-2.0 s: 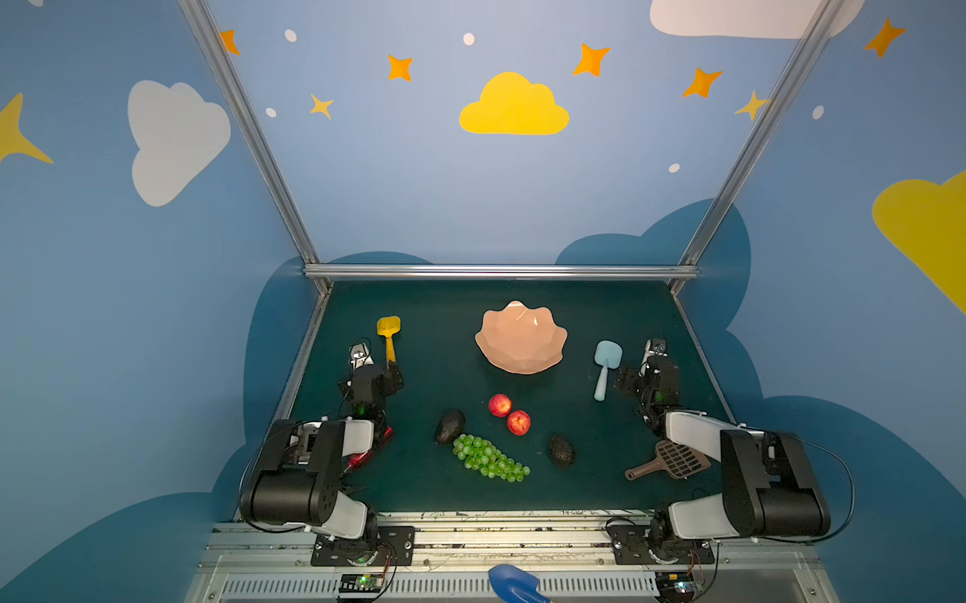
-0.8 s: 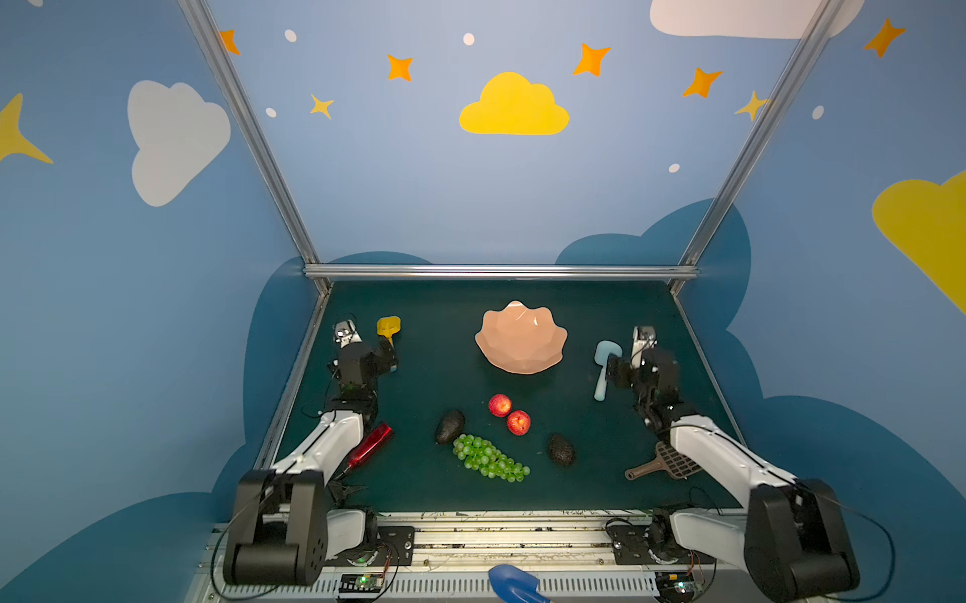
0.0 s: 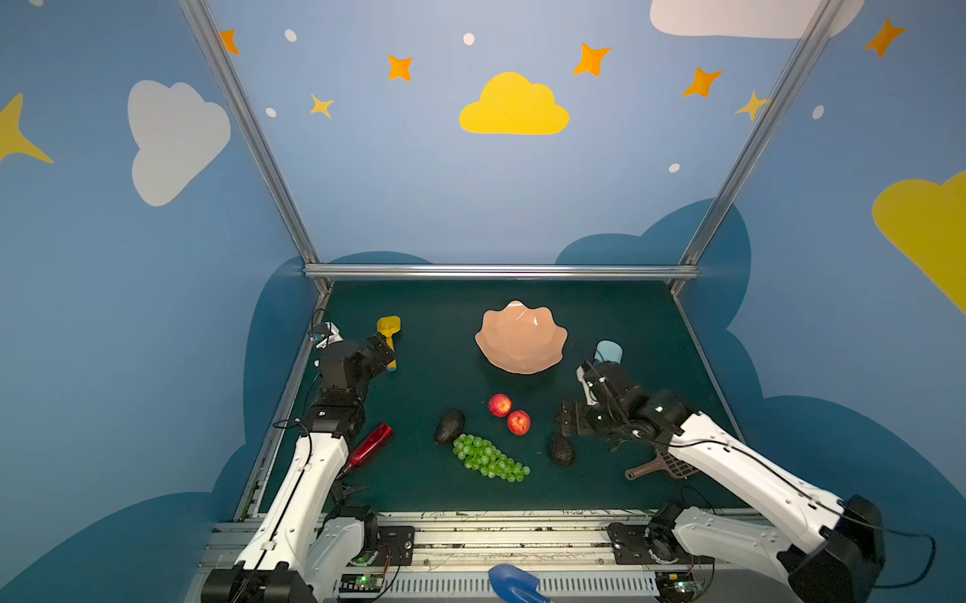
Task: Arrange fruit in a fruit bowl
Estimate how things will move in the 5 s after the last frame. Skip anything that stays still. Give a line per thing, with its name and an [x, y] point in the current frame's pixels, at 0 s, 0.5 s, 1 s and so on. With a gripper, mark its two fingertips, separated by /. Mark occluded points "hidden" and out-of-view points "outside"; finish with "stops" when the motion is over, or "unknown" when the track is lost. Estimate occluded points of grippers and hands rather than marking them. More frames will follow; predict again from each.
dark avocado: [560, 448] [560, 448] [568, 446] [562, 362] [531, 336] [528, 340] stops
dark avocado: [450, 427] [450, 427] [450, 427] [450, 427] [450, 427] [450, 427] [450, 427] [449, 427] [449, 413] [467, 375] [501, 342]
left gripper: [379, 338]/[394, 357] [379, 338]/[394, 357] [379, 338]/[394, 357] [376, 345]/[391, 363] [376, 359]/[389, 378] [427, 379]/[436, 403] [456, 395]/[459, 422] [462, 405]/[461, 431] [452, 401]/[450, 424] [470, 363]/[466, 386] [504, 329]/[499, 351]
right gripper: [558, 433]/[563, 406] [549, 458]/[551, 433] [560, 457]/[562, 436] [548, 372]/[549, 351] [525, 347]/[524, 327] [520, 349]/[518, 330] [517, 354]/[514, 333] [521, 343]/[517, 318] [551, 328]/[552, 302] [573, 362]/[575, 337] [577, 403]/[580, 377]

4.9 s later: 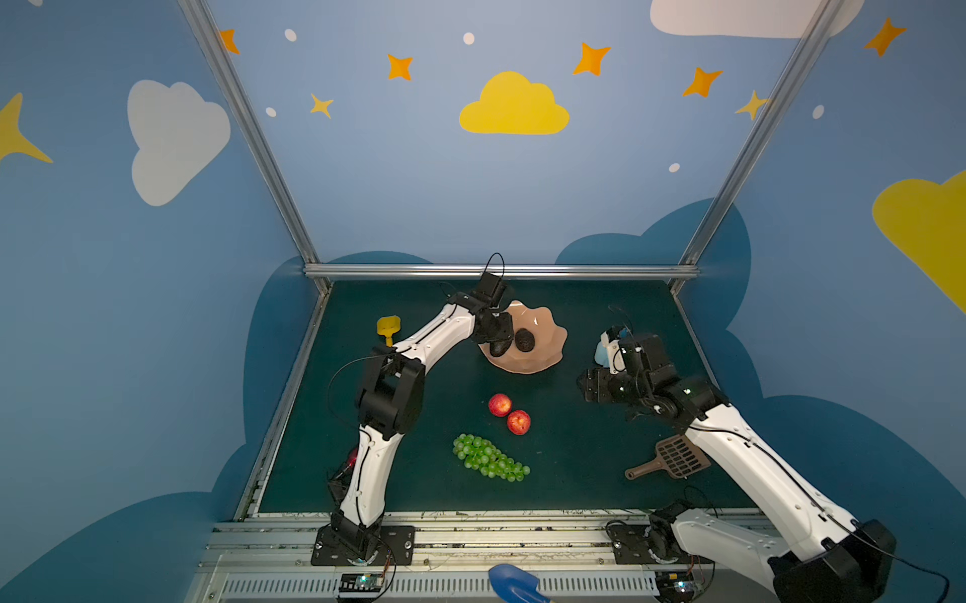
red apple: [518, 422] [518, 422] [518, 422] [518, 422] [524, 421] hidden hidden [530, 350] stops
left gripper: [503, 329]/[498, 351] [513, 330]/[509, 351] [502, 305]/[500, 327] [454, 297]/[458, 320] [415, 312]/[423, 334] [404, 330]/[413, 352] [416, 346]/[421, 371] [444, 363]/[447, 390] [481, 372]/[482, 399] [512, 381]/[509, 408] [514, 391]/[509, 414]
right gripper: [581, 399]/[584, 374] [551, 422]/[551, 395] [523, 424]/[519, 398] [515, 428]/[512, 404] [523, 429]/[519, 408] [547, 391]/[545, 370] [532, 360]/[529, 339] [524, 356]/[521, 334] [524, 354]/[521, 330] [552, 351]/[552, 324] [573, 349]/[575, 322]

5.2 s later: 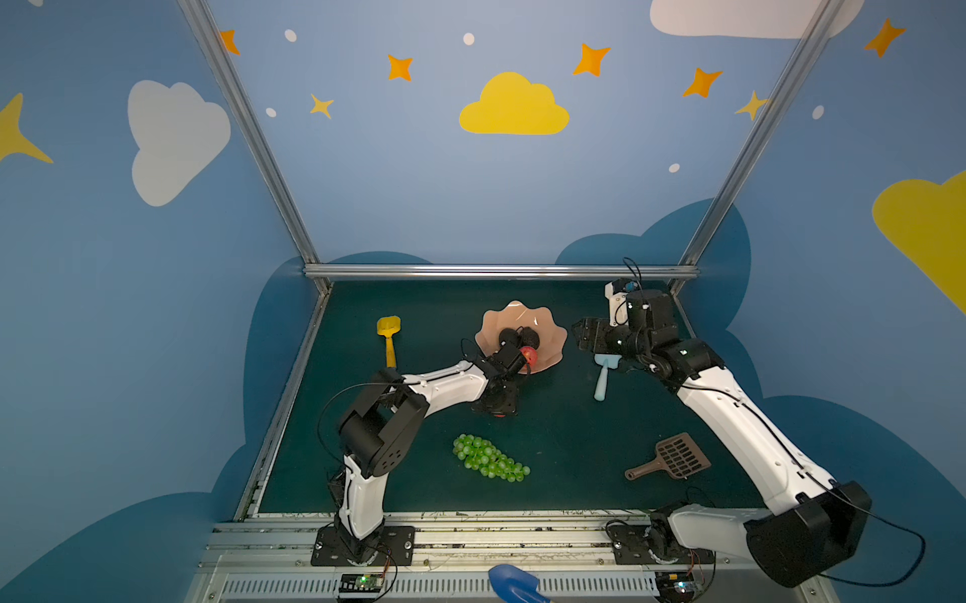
red apple: [500, 406] hidden hidden [509, 353] [507, 356] [507, 356] [507, 356] [507, 356] [507, 356] hidden [507, 356]
bunch of green grapes: [489, 458] [489, 458] [489, 458] [489, 458] [489, 458] [489, 458] [489, 458] [489, 458] [503, 426] [527, 360] [536, 329]
left gripper: [509, 395]/[503, 416] [498, 372]/[494, 392] [521, 335]/[515, 354] [524, 339]/[516, 359] [522, 329]/[516, 352] [428, 292]/[436, 316] [395, 311]/[406, 332] [391, 316]/[401, 336] [390, 317]/[399, 336] stops
right gripper: [575, 348]/[578, 321] [578, 350]/[581, 323] [577, 357]/[581, 332] [577, 362]/[581, 336] [573, 372]/[576, 347] [536, 457]/[519, 437] [492, 476]/[479, 456] [485, 471]/[485, 451] [505, 433]/[505, 416] [531, 368]/[528, 350] [536, 332]/[532, 315]

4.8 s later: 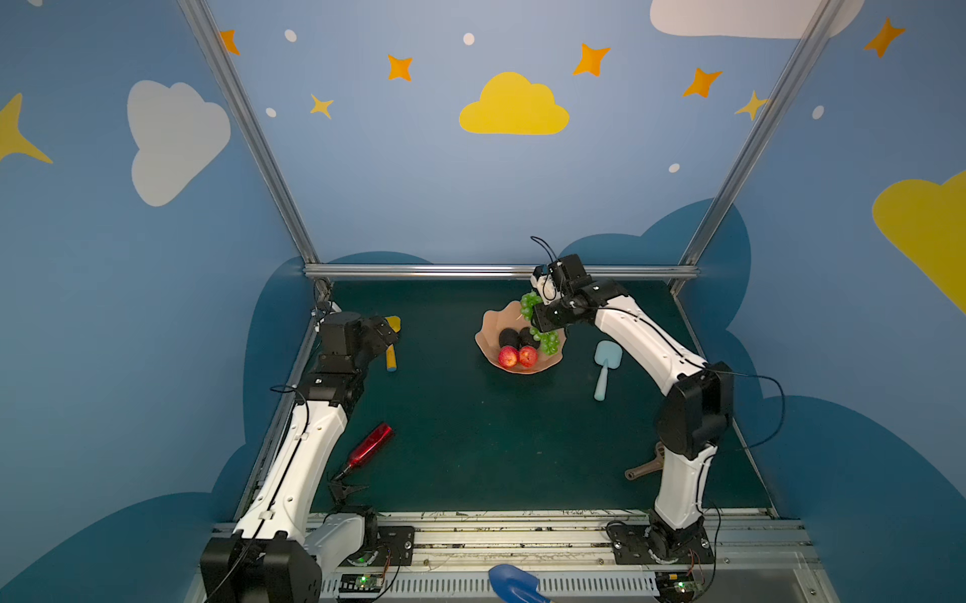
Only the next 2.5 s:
bunch of green grapes: [540, 324] [531, 335] [526, 341] stops
left gripper: [385, 320]/[395, 339] [383, 320]/[393, 339] [385, 323]/[395, 343] [388, 348]/[400, 362] [388, 381]/[405, 385] [386, 378]/[405, 379]
right gripper: [542, 330]/[537, 314] [528, 334]/[526, 317] [527, 332]/[526, 312] [566, 347]/[568, 327] [617, 377]/[626, 360] [616, 386]/[626, 375]

